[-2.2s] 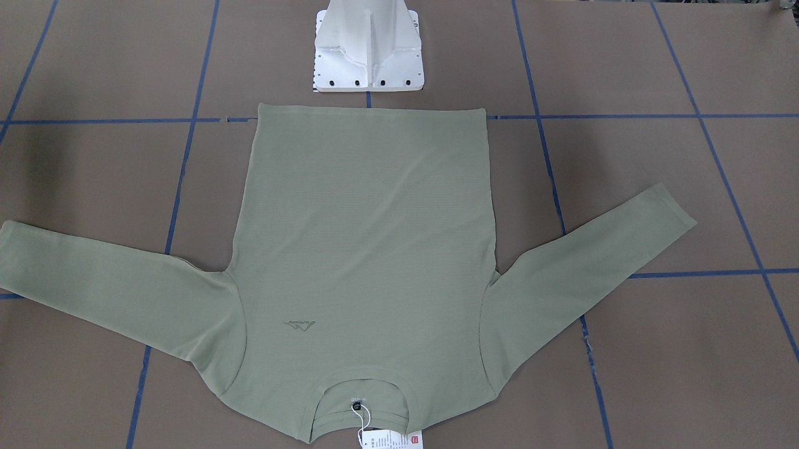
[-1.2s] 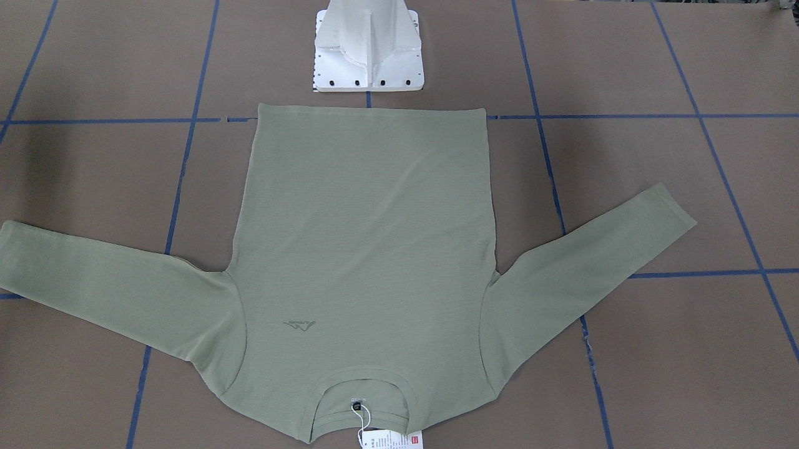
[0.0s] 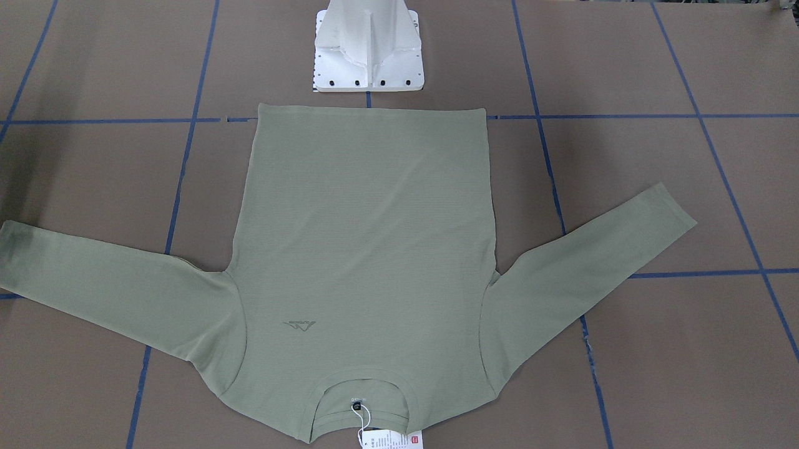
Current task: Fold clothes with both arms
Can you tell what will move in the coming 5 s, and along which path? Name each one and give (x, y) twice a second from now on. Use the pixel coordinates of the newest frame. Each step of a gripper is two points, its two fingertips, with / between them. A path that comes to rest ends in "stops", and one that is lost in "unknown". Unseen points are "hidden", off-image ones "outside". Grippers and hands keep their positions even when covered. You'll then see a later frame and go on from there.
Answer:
olive green long-sleeve shirt: (358, 271) (358, 271) (358, 271) (358, 271) (358, 271) (364, 271) (373, 271) (381, 271) (386, 270) stops
robot's left gripper: outside outside outside outside outside outside outside outside outside outside outside/(777, 182)
robot's right gripper: outside outside outside outside outside outside (75, 255)/(74, 255) (275, 236)/(274, 235) (453, 226)/(452, 225) (502, 226)/(499, 226) (539, 224)/(493, 224)

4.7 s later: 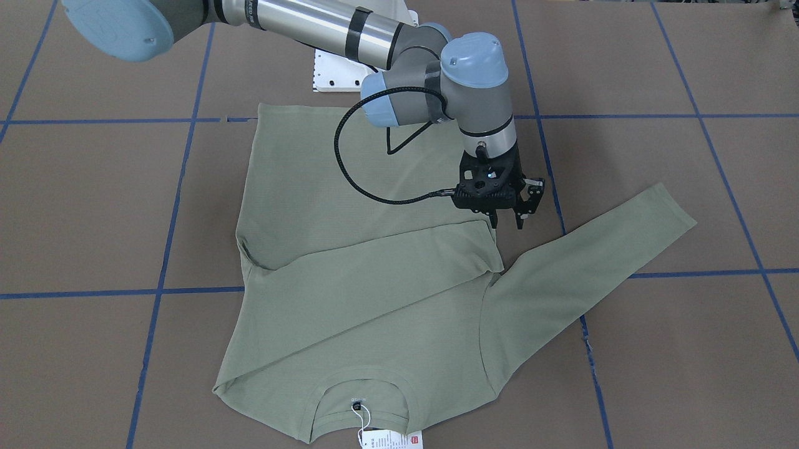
olive green long-sleeve shirt: (392, 268) (392, 268) (392, 268) (392, 268) (392, 268) (392, 268) (392, 268) (388, 269) (380, 269) (369, 269) (368, 269)
robot's left gripper: outside (798, 212)/(758, 203) (727, 228)/(694, 224) (705, 226)/(675, 222) (701, 224)/(676, 222) (698, 224)/(680, 222) (686, 222)/(686, 222) (643, 207)/(643, 207) (465, 219)/(465, 219) (260, 247)/(260, 247) (252, 242)/(216, 241)
robot's right gripper: (519, 226)/(497, 226) (521, 231)/(471, 229) (380, 260)/(336, 252) (304, 254)/(264, 246) (303, 252)/(262, 245) (304, 252)/(263, 245) (305, 247)/(264, 241) (265, 247)/(227, 239) (159, 258)/(120, 254) (103, 268)/(64, 263) (98, 270)/(59, 265)

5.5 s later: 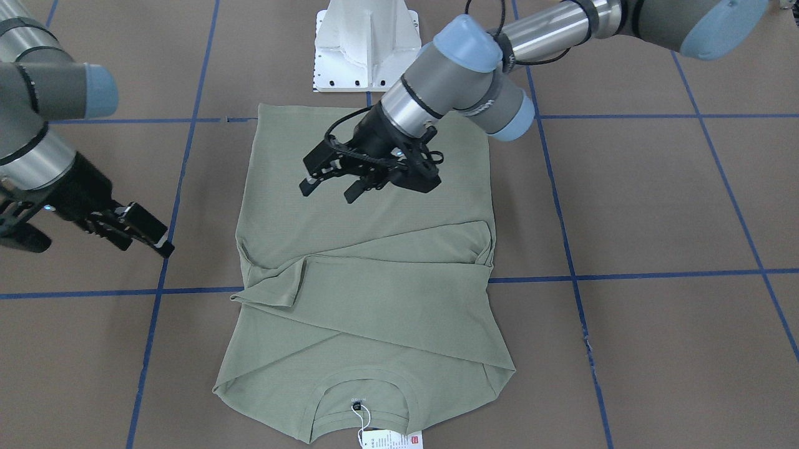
robot's left gripper: (343, 201)/(302, 193) (442, 185)/(405, 174) (465, 186)/(429, 175) (465, 187)/(429, 176) (465, 186)/(428, 175) (465, 186)/(429, 175) (470, 183)/(435, 178) (487, 149)/(455, 150) (492, 114)/(463, 119) (492, 111)/(467, 117) (491, 115)/(471, 119)
robot's right gripper: (171, 252)/(132, 246) (273, 176)/(238, 166) (297, 127)/(266, 114) (283, 119)/(258, 105) (276, 117)/(253, 104) (269, 112)/(263, 109) (269, 102)/(268, 101) stops

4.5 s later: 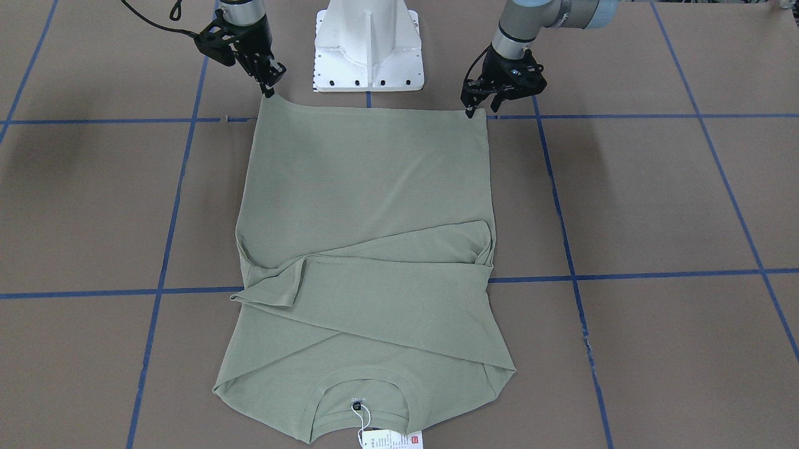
olive green long-sleeve shirt: (367, 269) (367, 269) (367, 266) (366, 256) (365, 246) (365, 262) (365, 283) (366, 298) (367, 305) stops
robot's left gripper: (492, 111)/(467, 117) (491, 115)/(471, 120) (481, 117)/(478, 118) (470, 100)/(469, 100) (461, 69)/(460, 70) (464, 74)/(463, 74) (465, 157)/(464, 158) (512, 248)/(511, 248) (517, 327)/(516, 328) (519, 344)/(517, 344) (537, 327)/(519, 330)
robot's right gripper: (270, 97)/(269, 96) (270, 96)/(269, 96) (271, 96)/(270, 95) (270, 84)/(269, 84) (256, 69)/(255, 69) (248, 86)/(247, 85) (238, 158)/(237, 157) (214, 277)/(212, 276) (223, 347)/(222, 346) (232, 357)/(224, 353) (247, 319)/(215, 304)

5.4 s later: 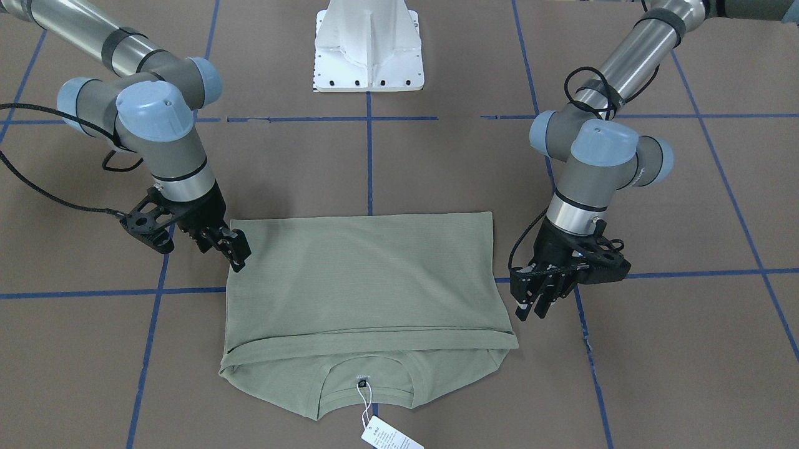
olive green long-sleeve shirt: (367, 308) (367, 308) (366, 307) (355, 292) (343, 271) (322, 216) (306, 173) (306, 173) (306, 173) (306, 173) (326, 201)
robot's left gripper: (537, 317)/(519, 319) (535, 314)/(517, 317) (535, 315)/(517, 317) (534, 314)/(516, 316) (525, 302)/(508, 304) (505, 255)/(487, 255) (471, 219)/(454, 221) (452, 191)/(434, 198) (450, 184)/(432, 192) (445, 186)/(434, 191) (453, 214)/(452, 215)
robot's right gripper: (240, 270)/(210, 253) (250, 244)/(225, 225) (246, 237)/(226, 221) (235, 222)/(234, 222) (241, 152)/(241, 151) (267, 56)/(266, 56) (279, 45)/(264, 37) (276, 105)/(249, 88) (271, 156)/(240, 139) stops

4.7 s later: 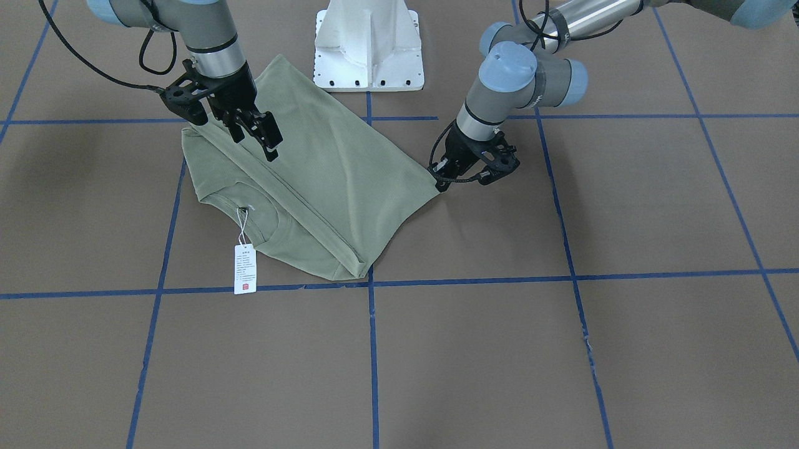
olive green long-sleeve shirt: (306, 173) (337, 215) (368, 257) (391, 288) stops
robot's left gripper: (442, 189)/(437, 191) (467, 245)/(466, 246) (484, 377)/(483, 378) (495, 378)/(483, 384) (514, 289)/(494, 294) (521, 272)/(500, 277) stops
robot's right gripper: (273, 159)/(242, 142) (273, 158)/(242, 141) (273, 158)/(242, 140) (280, 158)/(248, 142) (316, 165)/(280, 152) (340, 142)/(298, 147) (349, 139)/(321, 154) (350, 150)/(332, 162) (350, 152)/(333, 164) (345, 158)/(345, 158) (328, 163)/(328, 163)

